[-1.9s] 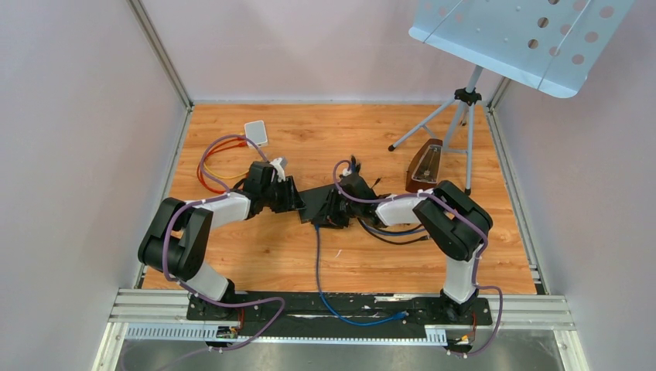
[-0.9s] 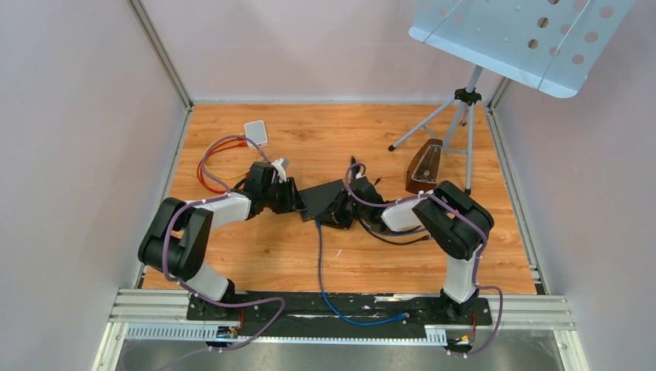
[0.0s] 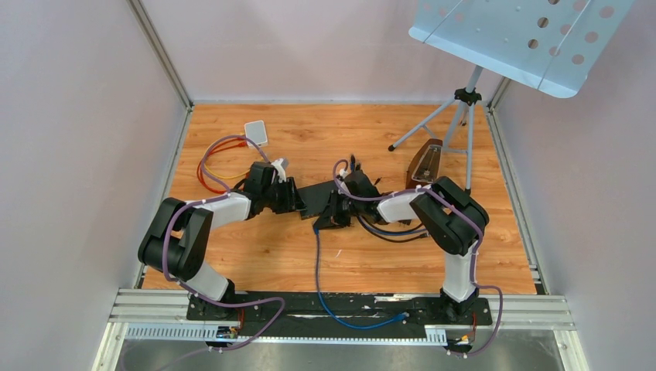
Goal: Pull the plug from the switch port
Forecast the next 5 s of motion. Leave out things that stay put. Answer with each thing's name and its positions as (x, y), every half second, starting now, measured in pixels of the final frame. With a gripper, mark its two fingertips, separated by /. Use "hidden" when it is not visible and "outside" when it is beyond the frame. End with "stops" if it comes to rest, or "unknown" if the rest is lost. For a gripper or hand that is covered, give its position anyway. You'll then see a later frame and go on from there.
black network switch: (322, 198) (322, 198) (322, 198) (322, 198) (322, 198) (322, 198) (322, 198) (322, 198) (324, 198) (328, 196) (350, 197)
blue ethernet cable: (330, 310) (332, 312) (336, 318) (341, 285) (345, 222) (378, 196) (383, 213) (377, 222) (375, 222) (375, 222) (396, 230)
bundle of black and blue cables: (373, 223) (373, 223) (373, 223) (373, 223) (373, 223) (373, 223) (373, 223) (373, 223) (373, 223) (374, 224) (394, 230)
black power adapter: (406, 215) (406, 215) hidden hidden (406, 215) (406, 215) (406, 215) (406, 215) (406, 215) (406, 215) (419, 216)
robot's left gripper: (299, 209)/(307, 207) (294, 211)/(307, 209) (264, 197)/(287, 191) (243, 205)/(269, 194) (244, 206)/(270, 195) (250, 209)/(275, 198) (262, 208)/(287, 200) (271, 210)/(295, 204) (286, 206)/(305, 201) (301, 197)/(315, 195) (323, 195)/(339, 194)
robot's right gripper: (315, 226)/(317, 227) (314, 229)/(324, 231) (314, 253)/(324, 251) (321, 251)/(323, 251) (346, 176)/(348, 176) (385, 144)/(387, 144) (378, 167)/(380, 167) (359, 165)/(368, 167) (349, 170)/(358, 172) (354, 182)/(362, 184) (364, 179)/(375, 181)

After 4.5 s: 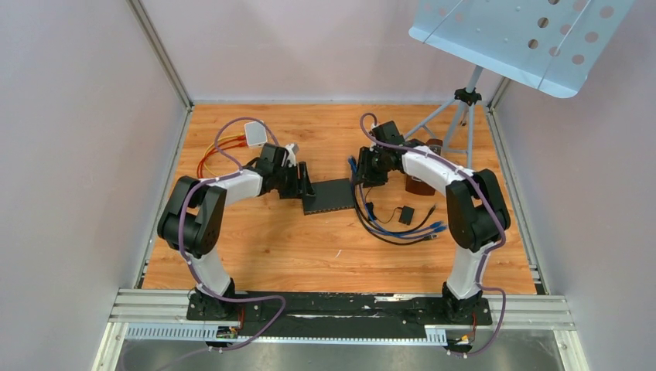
black network switch: (328, 196) (351, 197) stops
blue ethernet cable: (375, 222) (397, 231) stops
bundle of black and blue cables: (374, 224) (395, 231) stops
black power adapter: (406, 215) (420, 216) stops
small white network switch: (256, 133) (256, 133) (256, 133) (256, 133) (256, 133) (256, 133) (270, 134) (287, 149) (288, 150) (287, 150) (280, 154)
red ethernet cable: (213, 168) (213, 168) (213, 168) (213, 168) (214, 168) (216, 169) (246, 192) (257, 195) (257, 195) (256, 196) (257, 202)
red ethernet cable: (216, 171) (216, 171) (216, 171) (216, 171) (217, 171) (219, 172) (249, 195) (260, 198) (260, 198) (259, 199) (260, 205)
yellow ethernet cable: (218, 161) (218, 161) (218, 161) (218, 161) (219, 161) (220, 162) (244, 173) (253, 182) (252, 182) (253, 184) (255, 193)
robot's left gripper: (302, 196)/(315, 194) (322, 195)/(339, 194) (257, 175)/(283, 169) (201, 197)/(222, 179) (199, 190)/(217, 173) (213, 189)/(214, 188) (242, 207)/(242, 207) (243, 228)/(266, 213) (225, 187)/(249, 175) (231, 191)/(245, 185) (239, 203)/(242, 202)
robot's right gripper: (355, 183)/(363, 185) (364, 178)/(375, 180) (360, 179)/(372, 182) (353, 183)/(364, 186) (351, 188)/(361, 191) (350, 190)/(361, 194) (349, 192)/(359, 195) (340, 198)/(351, 201) stops

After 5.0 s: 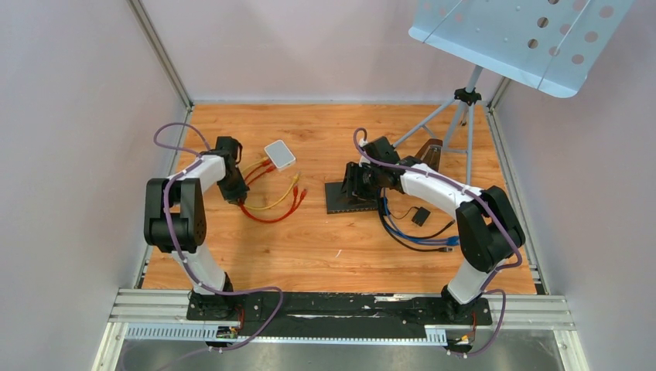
small white network switch: (280, 155) (275, 165) (275, 165) (275, 165) (275, 165) (275, 165) (277, 165) (277, 169) (273, 172) stops
red ethernet cable: (257, 203) (274, 216) (274, 216) (274, 216) (274, 216) (274, 216) (282, 216) (296, 216) stops
red ethernet cable: (260, 205) (278, 216) (278, 216) (278, 216) (278, 216) (278, 216) (286, 216) (301, 216) stops
yellow ethernet cable: (255, 194) (266, 211) (266, 211) (266, 211) (266, 211) (266, 211) (274, 212) (286, 216) (285, 217) stops
robot's left gripper: (239, 203)/(242, 202) (250, 229)/(263, 222) (231, 196)/(256, 183) (226, 195)/(253, 183) (233, 186)/(260, 179) (235, 186)/(260, 180) (247, 192)/(263, 187) (261, 213)/(273, 207) (242, 192)/(265, 183) (244, 174)/(263, 164) (256, 174)/(268, 165)
robot's right gripper: (337, 201)/(348, 204) (332, 208)/(343, 210) (319, 201)/(328, 202) (317, 196)/(325, 195) (322, 192)/(332, 192) (296, 172)/(307, 173) (291, 164)/(309, 166) (284, 167)/(297, 166) (281, 180)/(290, 178) (292, 167)/(302, 171) (287, 170)/(295, 174)

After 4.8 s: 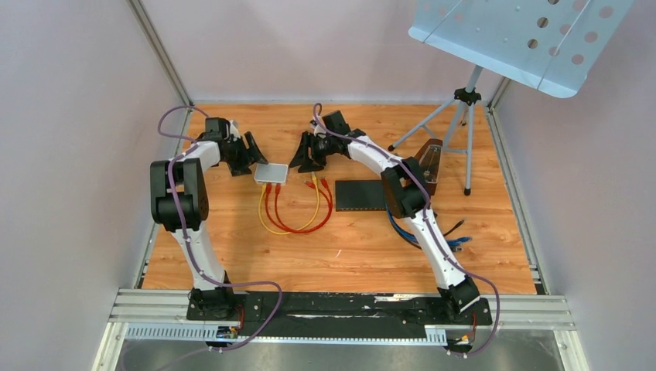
small white network switch: (271, 173) (272, 184) (265, 215) (264, 221) (263, 226) (263, 226) (263, 226) (263, 226) (263, 226) (265, 222) (266, 218)
red ethernet cable: (295, 218) (301, 226) (303, 253) (302, 262) (301, 271) (302, 271) (303, 272) (303, 272) (303, 271) (305, 265) (306, 260)
red ethernet cable: (301, 217) (307, 224) (308, 250) (307, 259) (306, 266) (307, 268) (308, 269) (309, 268) (309, 267) (310, 261) (311, 256)
yellow ethernet cable: (285, 218) (292, 229) (295, 260) (292, 268) (290, 276) (291, 276) (292, 278) (292, 277) (291, 276) (292, 271) (293, 266)
robot's left gripper: (251, 171)/(267, 162) (258, 186)/(269, 178) (248, 223)/(264, 212) (234, 220)/(257, 204) (232, 214)/(254, 197) (223, 214)/(244, 196) (224, 217)/(246, 199) (233, 224)/(255, 207) (242, 232)/(260, 215) (246, 237)/(261, 221) (253, 233)/(263, 222)
robot's right gripper: (291, 167)/(300, 172) (286, 179)/(291, 181) (280, 215)/(285, 217) (292, 198)/(302, 199) (289, 234)/(298, 233) (289, 227)/(299, 226) (307, 234)/(317, 233) (293, 230)/(303, 228) (282, 234)/(289, 234) (278, 235)/(285, 236) (282, 224)/(290, 225)

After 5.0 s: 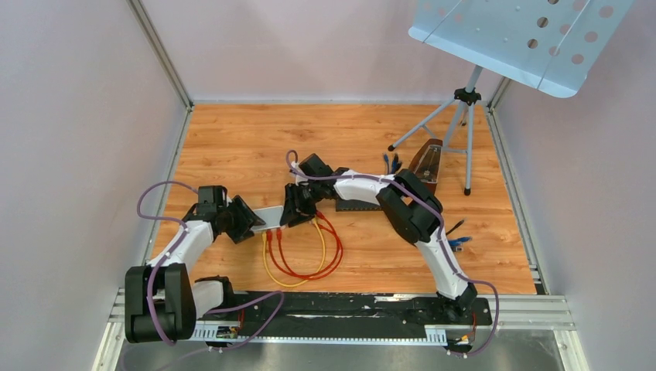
robot's left gripper: (253, 233)/(264, 222) (244, 221)/(258, 209) (247, 219)/(262, 209) (250, 222)/(263, 212) stops

